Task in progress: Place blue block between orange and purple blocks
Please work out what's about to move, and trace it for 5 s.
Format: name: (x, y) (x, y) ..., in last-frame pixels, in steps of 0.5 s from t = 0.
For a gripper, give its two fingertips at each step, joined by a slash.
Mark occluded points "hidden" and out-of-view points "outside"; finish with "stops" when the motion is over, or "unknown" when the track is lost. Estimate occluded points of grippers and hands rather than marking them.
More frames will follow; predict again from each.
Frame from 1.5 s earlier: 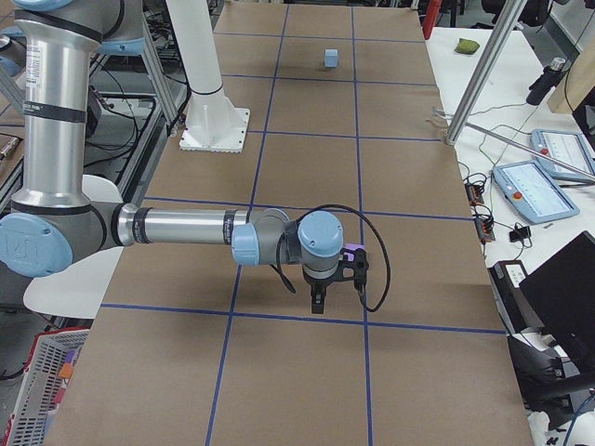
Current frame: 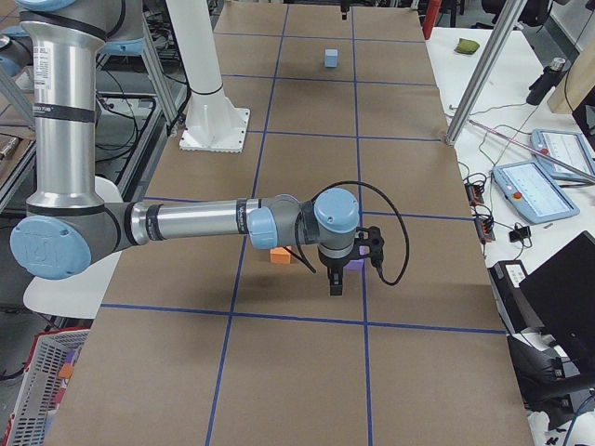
light blue block: (331, 59) (331, 59) (331, 59) (331, 59) (332, 59) (333, 60) (335, 61) (334, 77) (332, 105) (330, 126) (331, 132)
robot's left gripper: (345, 13)/(342, 21) (334, 40)/(334, 49) (330, 46)/(330, 56) (329, 50)/(329, 60) (327, 55)/(326, 64) (326, 56)/(326, 62) (327, 55)/(327, 61) (325, 75)/(325, 82) (321, 104)/(322, 112) (325, 125)/(326, 133) (326, 129)/(326, 137)
robot's right gripper: (333, 257)/(335, 289) (334, 249)/(337, 281) (335, 248)/(338, 279) (335, 247)/(338, 279) (335, 247)/(338, 279) (334, 247)/(337, 278) (333, 246)/(336, 278) (334, 246)/(336, 277) (341, 234)/(343, 265) (351, 191)/(350, 220) (352, 131)/(349, 157)

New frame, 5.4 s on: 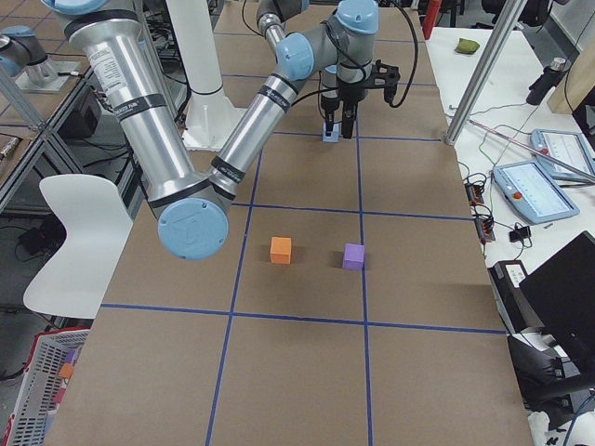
light blue block: (331, 132) (331, 132) (331, 132) (331, 132) (331, 132) (331, 132) (331, 129) (330, 124) (331, 119) (335, 110) (334, 157)
robot's left gripper: (328, 121)/(329, 134) (339, 95)/(342, 105) (344, 66)/(346, 75) (346, 38)/(346, 47) (346, 23)/(345, 32) (346, 21)/(345, 30) (346, 22)/(345, 31) (346, 22)/(345, 31) (343, 20)/(342, 30) (343, 18)/(342, 27) (344, 16)/(343, 25)
robot's right gripper: (350, 104)/(346, 129) (343, 87)/(339, 109) (337, 81)/(335, 97) (337, 95)/(337, 111) (334, 112)/(334, 127) (332, 121)/(332, 135) (333, 123)/(333, 137) (332, 127)/(332, 136) (332, 109)/(332, 117) (337, 104)/(337, 114) (342, 153)/(344, 163)

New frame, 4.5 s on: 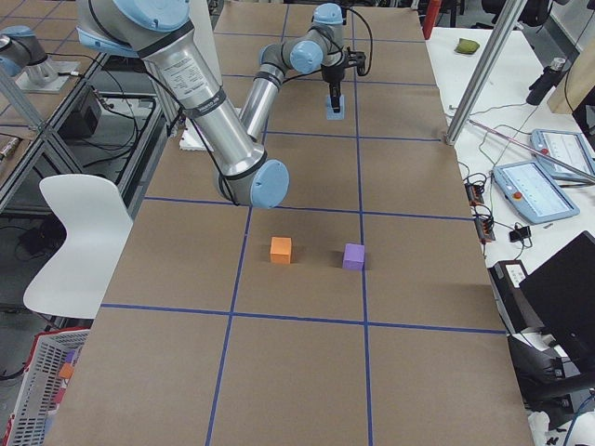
light blue block: (335, 107) (334, 154) (332, 201) (330, 229) (328, 237) (324, 244) (320, 248) (315, 251) stops
robot's left gripper: (343, 18)/(342, 27) (344, 16)/(343, 25) (344, 15)/(343, 25) (343, 15)/(343, 25) (339, 6)/(335, 17) (338, 3)/(333, 13) (338, 2)/(333, 13) (338, 2)/(334, 13) outside/(333, 6) outside/(328, 2) outside/(325, 3)
robot's right gripper: (336, 102)/(336, 113) (342, 149)/(344, 159) (333, 202)/(335, 213) (336, 233)/(338, 245) (331, 238)/(332, 251) (323, 237)/(324, 249) (319, 244)/(320, 256) (319, 235)/(319, 256) (325, 234)/(325, 260) (313, 277)/(315, 308) (307, 288)/(306, 321)

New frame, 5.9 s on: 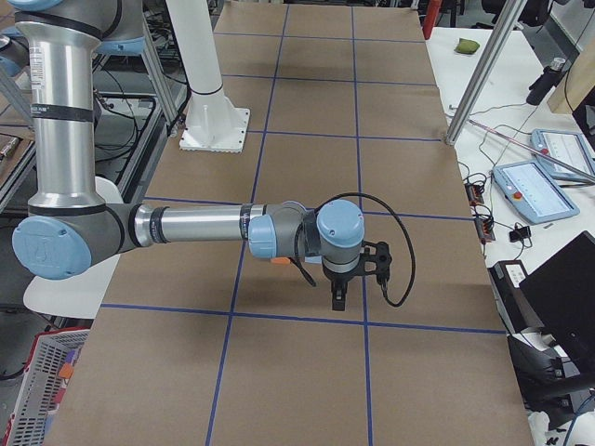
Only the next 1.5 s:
robot's right gripper: (340, 269)/(339, 303) (333, 276)/(333, 310) (329, 278)/(329, 312) (329, 277)/(328, 312)

